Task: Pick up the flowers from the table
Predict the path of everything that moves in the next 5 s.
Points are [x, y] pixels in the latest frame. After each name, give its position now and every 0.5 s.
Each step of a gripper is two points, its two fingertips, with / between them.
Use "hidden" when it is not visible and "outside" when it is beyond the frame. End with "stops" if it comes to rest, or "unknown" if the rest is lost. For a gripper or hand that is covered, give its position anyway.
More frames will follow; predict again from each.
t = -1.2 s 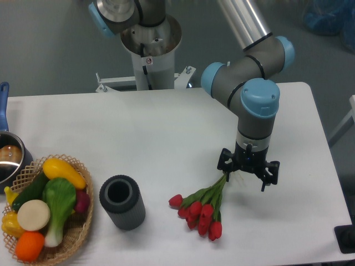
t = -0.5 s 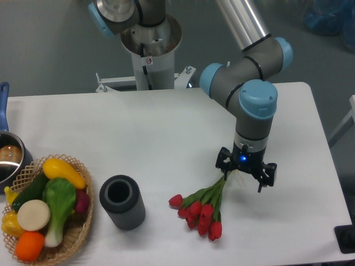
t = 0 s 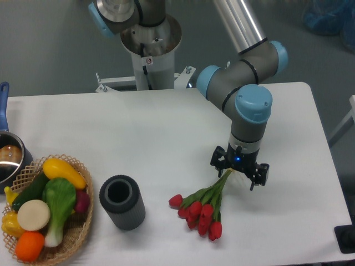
bunch of red tulips: [207, 199] [207, 199] [207, 199] [207, 199] [207, 199] [207, 199] [207, 200] [209, 201] [214, 205] [213, 212] [206, 214]
gripper: [251, 187]/[222, 175] [241, 179]/[213, 166] [240, 178]/[214, 165] [235, 184]/[209, 171] [235, 183]/[209, 170] [229, 182]/[214, 173] [228, 182]/[218, 176] [229, 181]/[221, 177] [232, 183]/[227, 181] [234, 189]/[228, 186] [232, 188]/[225, 185]

